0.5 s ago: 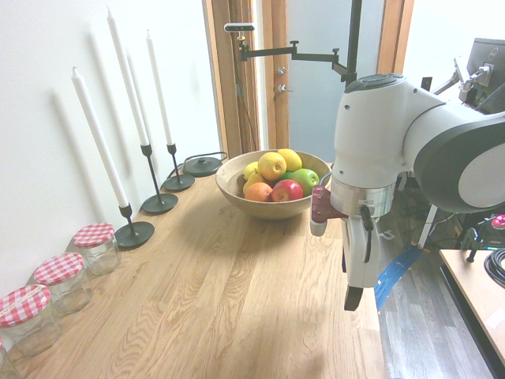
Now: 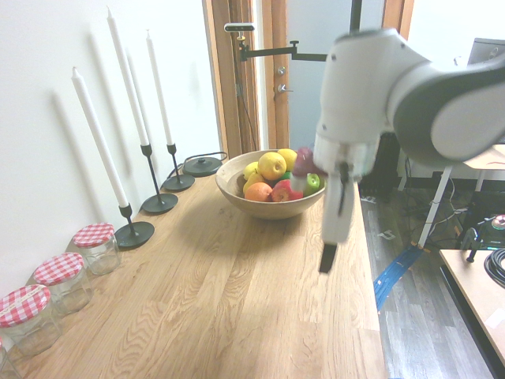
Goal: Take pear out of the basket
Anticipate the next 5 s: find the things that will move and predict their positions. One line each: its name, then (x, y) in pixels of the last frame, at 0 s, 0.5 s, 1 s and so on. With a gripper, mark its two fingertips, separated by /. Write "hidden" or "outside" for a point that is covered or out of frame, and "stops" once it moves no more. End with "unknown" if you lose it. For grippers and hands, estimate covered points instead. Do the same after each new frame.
round yellow pear: (271, 166) (271, 166) (271, 166) (271, 166) (271, 166) (271, 166) (272, 166) (268, 157) (255, 131) (249, 172) (253, 213)
gripper: (327, 242)/(326, 273) (310, 158)/(294, 172) (305, 140)/(285, 147) (296, 149)/(275, 154) (290, 158)/(269, 164) (283, 161)/(263, 168) (282, 163)/(263, 169) (279, 159)/(264, 164) (262, 115)/(251, 120) (254, 169)/(248, 185) (258, 230)/(252, 250)

